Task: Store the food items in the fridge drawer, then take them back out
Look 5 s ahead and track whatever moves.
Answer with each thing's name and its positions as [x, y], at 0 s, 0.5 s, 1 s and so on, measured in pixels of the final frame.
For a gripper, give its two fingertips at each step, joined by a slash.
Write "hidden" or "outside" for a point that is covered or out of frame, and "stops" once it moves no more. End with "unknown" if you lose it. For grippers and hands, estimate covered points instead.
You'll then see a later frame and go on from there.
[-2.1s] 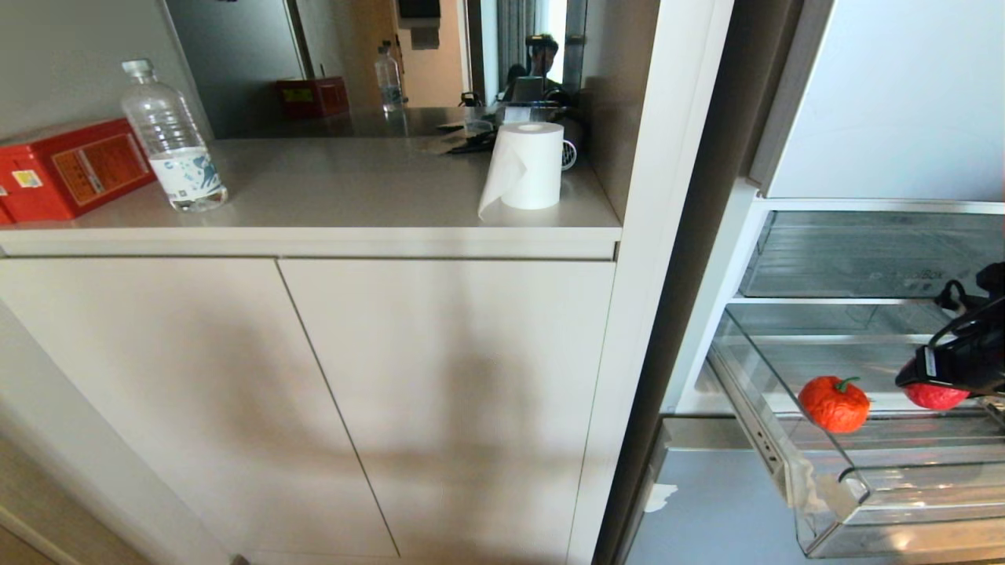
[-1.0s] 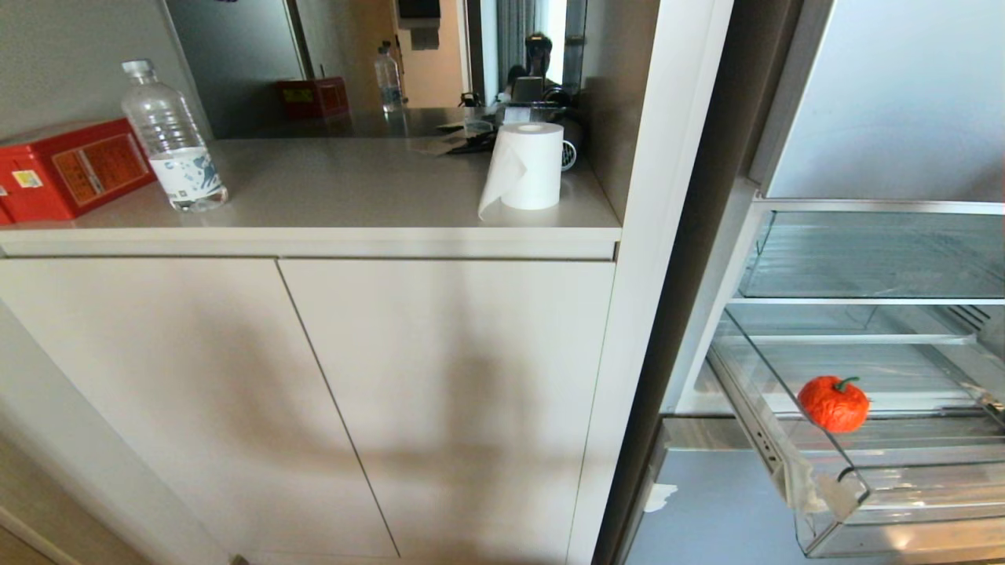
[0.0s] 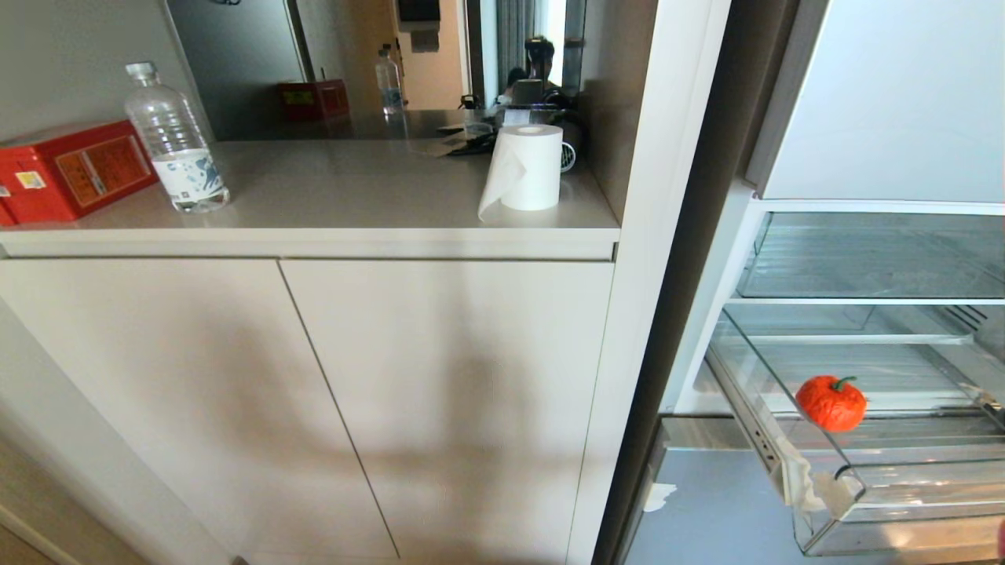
small orange pumpkin: [834, 403] [834, 403] [834, 403] [727, 376] [620, 349] [509, 342] [493, 342] stops
clear plastic fridge drawer: [892, 424] [892, 424] [892, 424] [786, 393] [680, 362] [548, 348] [531, 348] stops

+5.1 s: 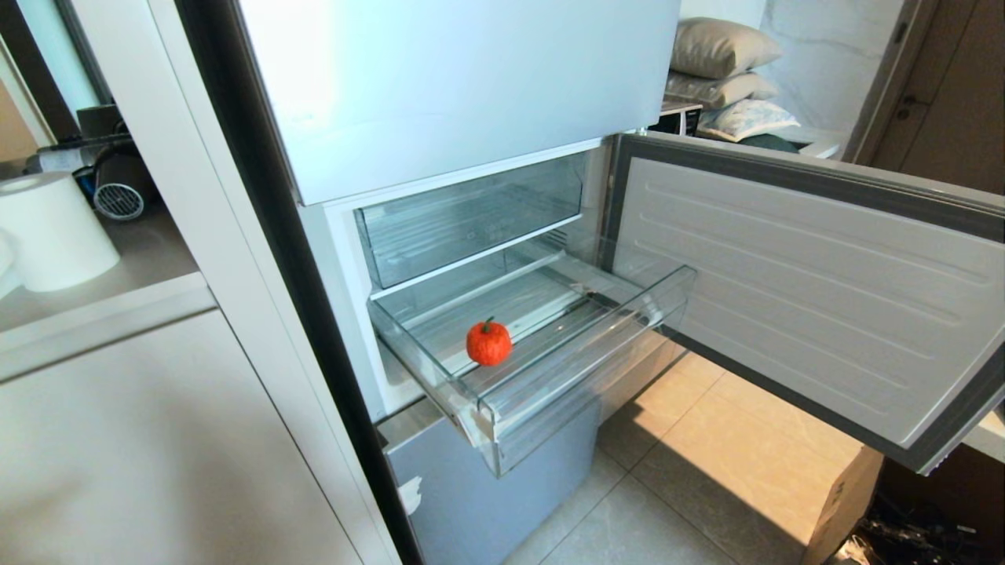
small orange pumpkin: [488, 342] [488, 342] [488, 342] [488, 342] [488, 342] [488, 342] [488, 342] [488, 342] [488, 342] [519, 342] [603, 348]
clear plastic fridge drawer: [526, 348] [526, 348] [526, 348] [526, 348] [526, 348] [526, 348] [526, 348] [526, 348] [526, 348] [561, 349] [662, 360]

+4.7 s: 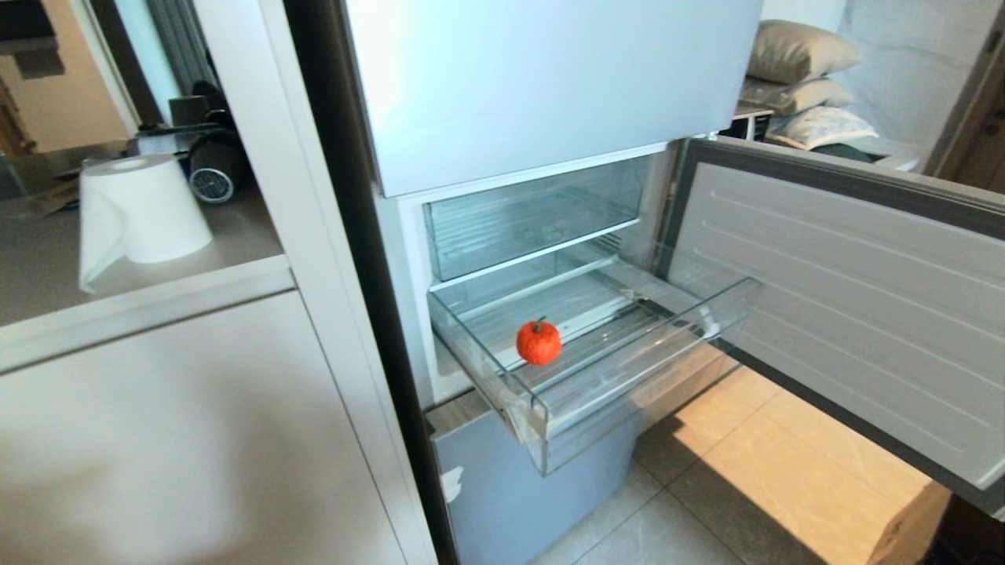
small orange pumpkin: [539, 342] [655, 354] [707, 367] [707, 367] [707, 367] [707, 367] [707, 367] [707, 366] [708, 365] [708, 364] [789, 331]
clear plastic fridge drawer: [583, 350] [727, 368] [790, 385] stops
robot's right gripper: outside outside outside [964, 384]/[966, 384] [783, 351]/[819, 349] [719, 349]/[771, 348] [689, 351]/[745, 352] [677, 354]/[734, 356] [671, 360]/[727, 362] [679, 356]/[718, 358] [713, 328]/[758, 329]

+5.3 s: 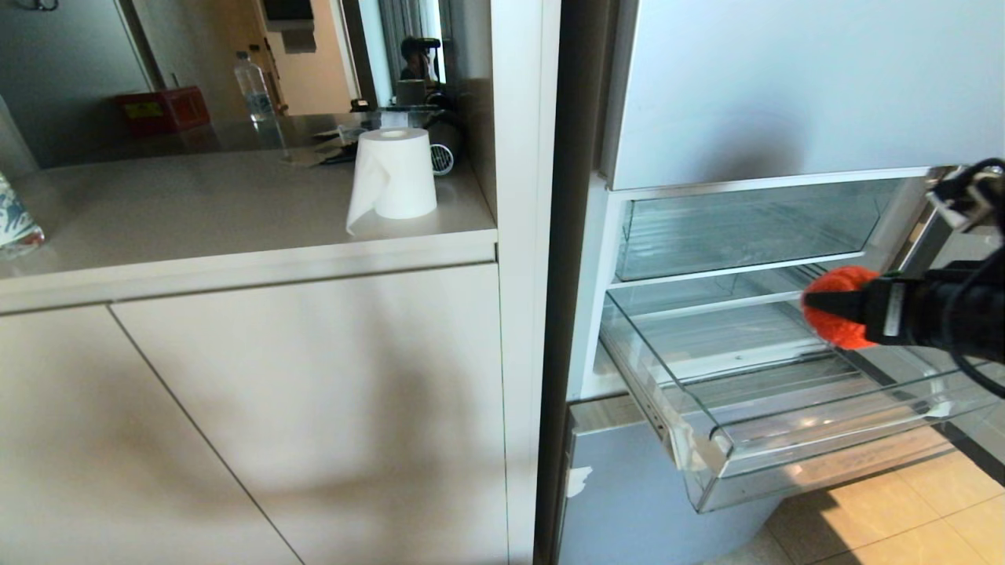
clear plastic fridge drawer: [790, 385] [790, 385] [790, 385] [790, 385] [730, 373] [611, 357] [476, 350] stops
robot's right gripper: [809, 295]/[869, 298] outside outside outside outside outside outside outside outside outside outside

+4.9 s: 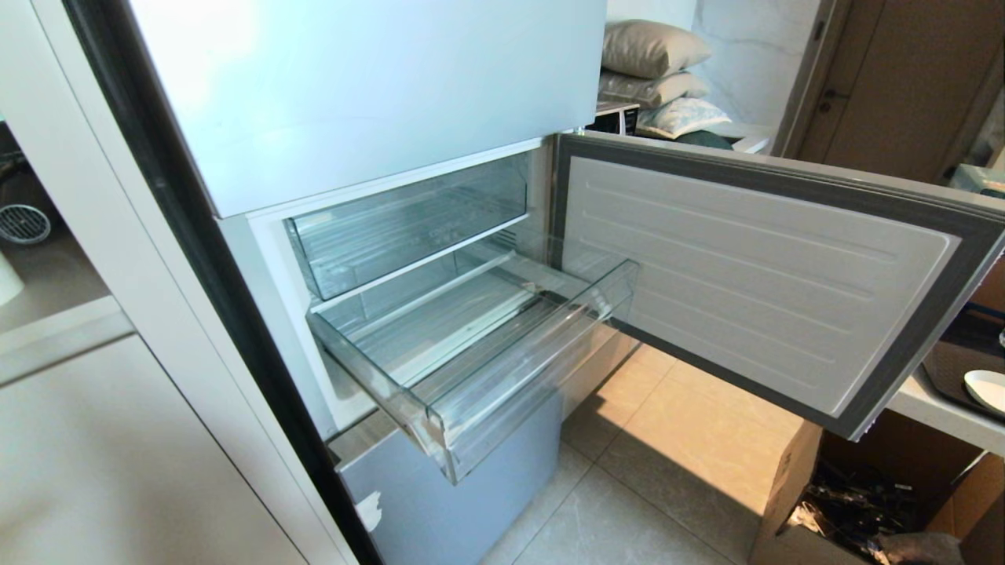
clear plastic fridge drawer: [471, 348] [471, 348] [471, 348] [471, 348] [471, 348] [471, 348] [471, 348] [471, 348] [471, 348] [469, 349] [533, 350]
robot's right gripper: outside outside [992, 355]/outside [980, 359]/outside [976, 353]/outside outside outside outside outside outside outside

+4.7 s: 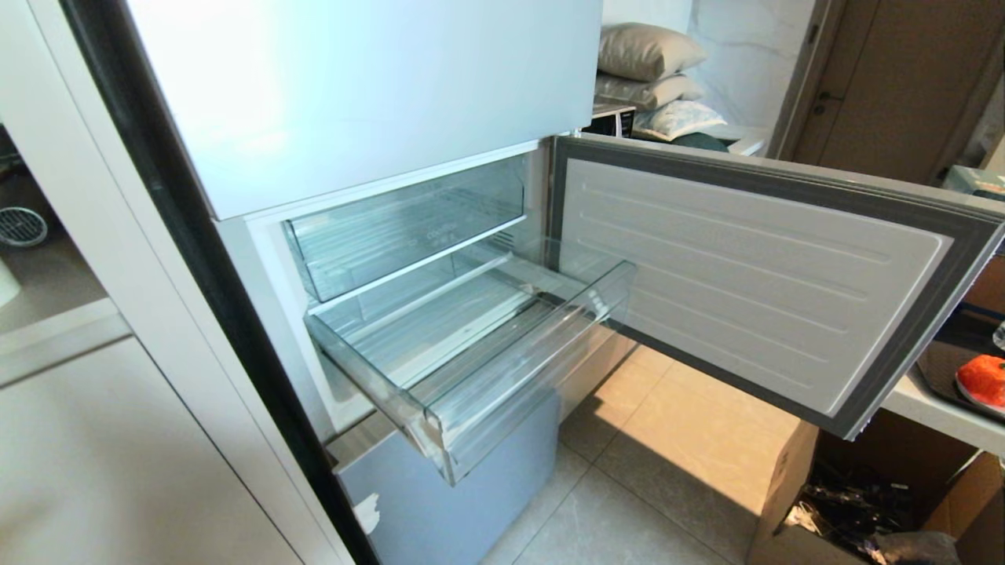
clear plastic fridge drawer: [468, 350] [565, 350] [710, 368] [763, 378] [783, 384] [762, 368] [732, 336] [717, 314] stops
robot's right gripper: outside outside outside outside [884, 552]/[886, 552] [785, 467]/[786, 466] [707, 374]/[708, 374] [684, 358]/[685, 359] [756, 379]/[758, 379] [964, 529]/[966, 529] outside

